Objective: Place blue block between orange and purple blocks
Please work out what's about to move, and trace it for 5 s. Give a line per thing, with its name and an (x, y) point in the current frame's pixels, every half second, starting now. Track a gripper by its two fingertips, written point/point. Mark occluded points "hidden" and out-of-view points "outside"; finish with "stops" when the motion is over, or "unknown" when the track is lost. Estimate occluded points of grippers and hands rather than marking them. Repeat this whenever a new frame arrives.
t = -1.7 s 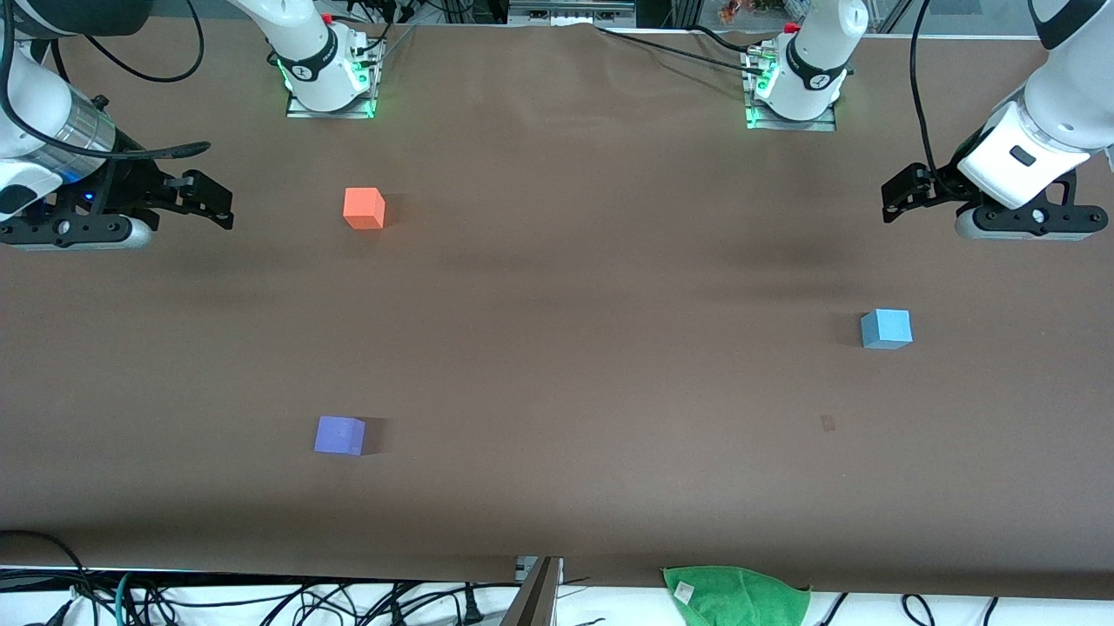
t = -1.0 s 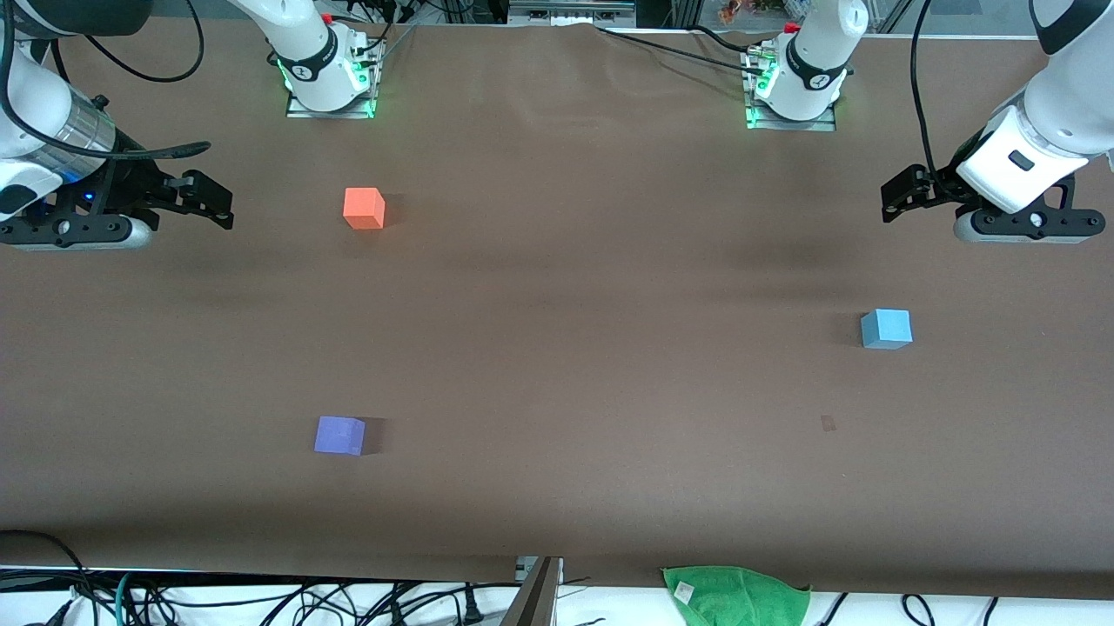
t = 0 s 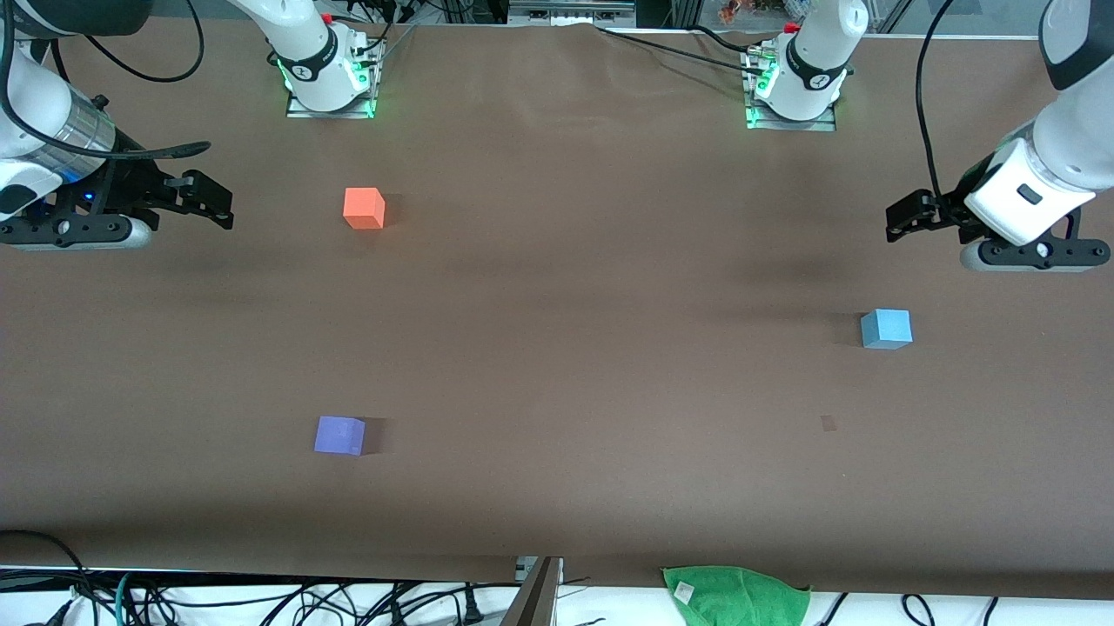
light blue block: (886, 329) (886, 329) (886, 329) (886, 329) (886, 329) (886, 329) (885, 329) (856, 330) (755, 312) (645, 300) hidden
robot's left gripper: (891, 235)/(958, 235) (897, 237)/(964, 236) (903, 276)/(968, 273) (892, 324)/(945, 325) (879, 328)/(928, 329) (869, 327)/(914, 328) (870, 329)/(899, 331) (859, 330)/(892, 336) (743, 310)/(775, 316) (632, 298)/(663, 302) (583, 286)/(613, 288)

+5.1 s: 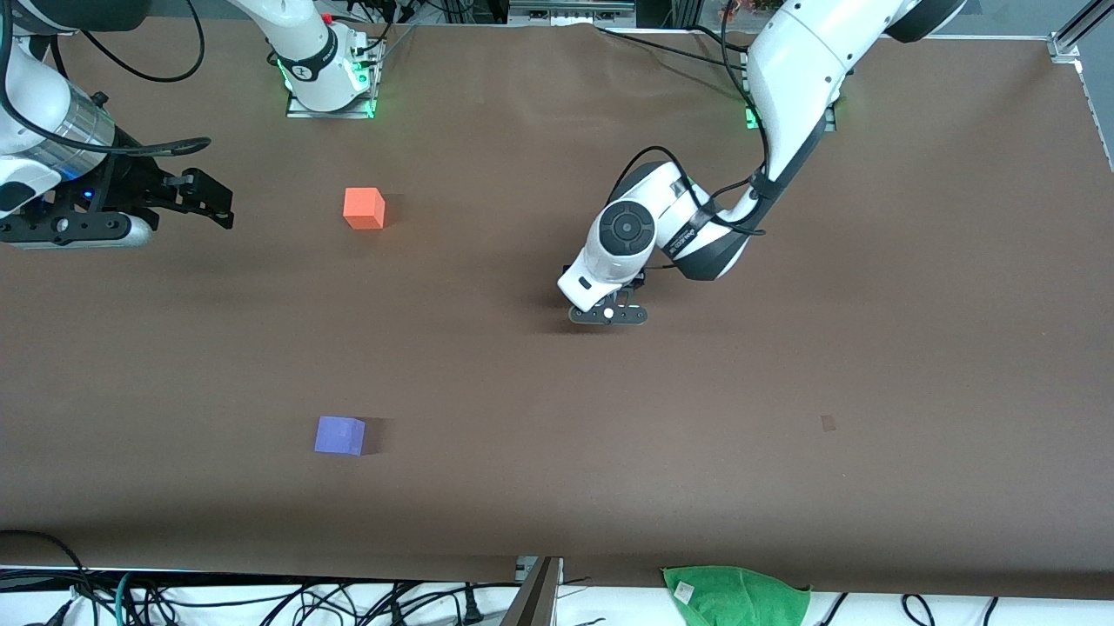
light blue block: hidden hidden (594, 296) (594, 296) (594, 296) (594, 296) (594, 296) (576, 300) (513, 314) (449, 329) (395, 334)
robot's left gripper: (583, 286)/(612, 286) (573, 290)/(620, 291) (671, 265)/(731, 261) (812, 258)/(881, 262) (901, 231)/(964, 241) (829, 198)/(893, 216) (782, 177)/(845, 195) (796, 153)/(860, 170) (820, 162)/(886, 172) (860, 174)/(929, 178) (862, 169)/(932, 177)
robot's right gripper: (160, 224)/(228, 222) (160, 226)/(228, 225) (193, 246)/(258, 243) (278, 281)/(337, 273) (427, 274)/(480, 260) (534, 293)/(582, 278) (575, 298)/(620, 288) (573, 299)/(617, 289) (579, 304)/(607, 298) (505, 338)/(534, 336) (343, 338)/(373, 336)

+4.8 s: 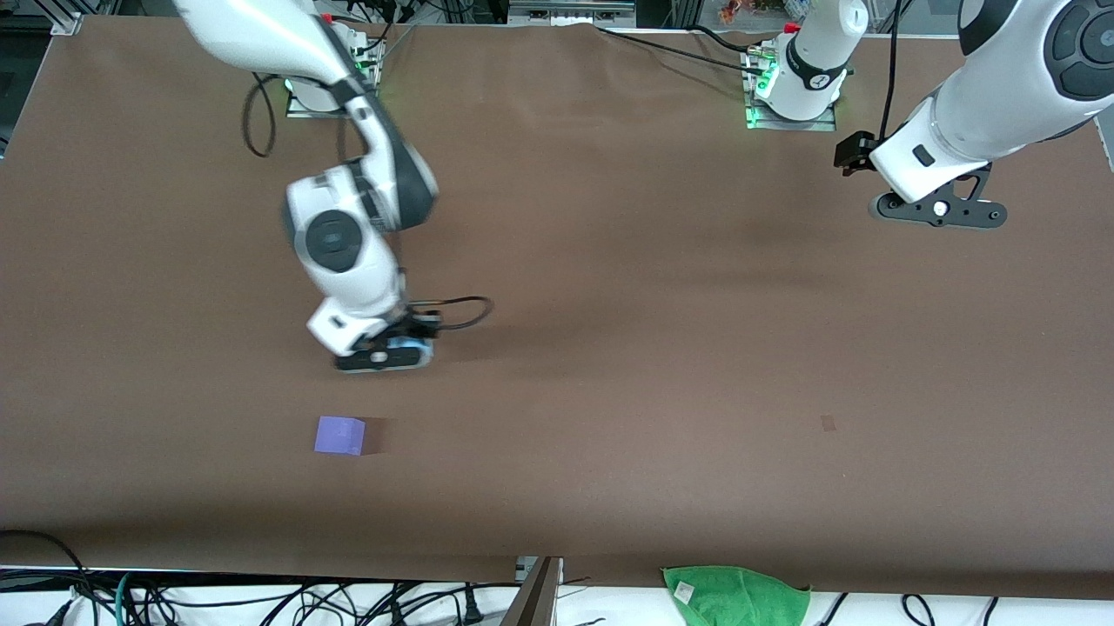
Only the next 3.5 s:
light blue block: (407, 339) (370, 325) (355, 317) stops
robot's left gripper: (849, 168)/(919, 175) (928, 174)/(997, 184) (937, 199)/(1006, 208) (908, 191)/(977, 204) (937, 181)/(1010, 191) (928, 186)/(1001, 194) (915, 194)/(988, 200) (924, 198)/(996, 202)
robot's right gripper: (392, 342)/(422, 340) (329, 327)/(356, 327) (337, 320)/(363, 321) (330, 320)/(368, 320) (309, 321)/(358, 321) (257, 294)/(314, 288) (174, 229)/(240, 217) (156, 233)/(226, 221)

